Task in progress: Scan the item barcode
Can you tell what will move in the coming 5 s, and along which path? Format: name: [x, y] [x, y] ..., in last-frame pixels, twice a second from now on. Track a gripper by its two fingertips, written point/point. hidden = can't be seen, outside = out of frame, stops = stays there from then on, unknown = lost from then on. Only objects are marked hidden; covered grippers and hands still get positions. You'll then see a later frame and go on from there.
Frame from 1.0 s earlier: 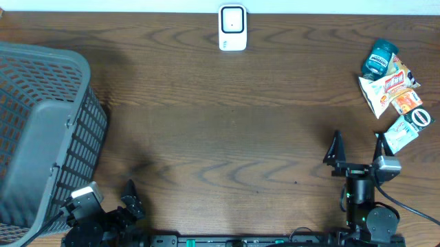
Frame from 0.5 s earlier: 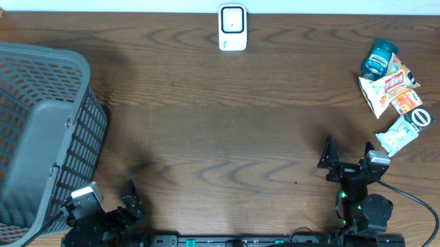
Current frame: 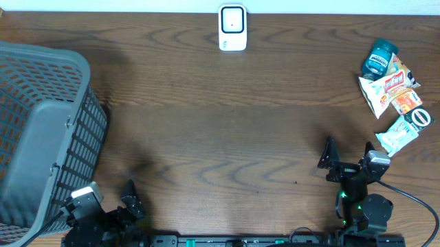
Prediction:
robot's left gripper: [92, 196]/[130, 182] [99, 177]/[134, 164] [111, 144]/[145, 137] [115, 141]/[152, 140] stops
robot's right gripper: [331, 137]/[366, 142] [331, 137]/[366, 142] [331, 137]/[366, 142] [331, 137]/[366, 142] [331, 137]/[366, 142] [327, 138]/[364, 141] [312, 142]/[349, 138] stops

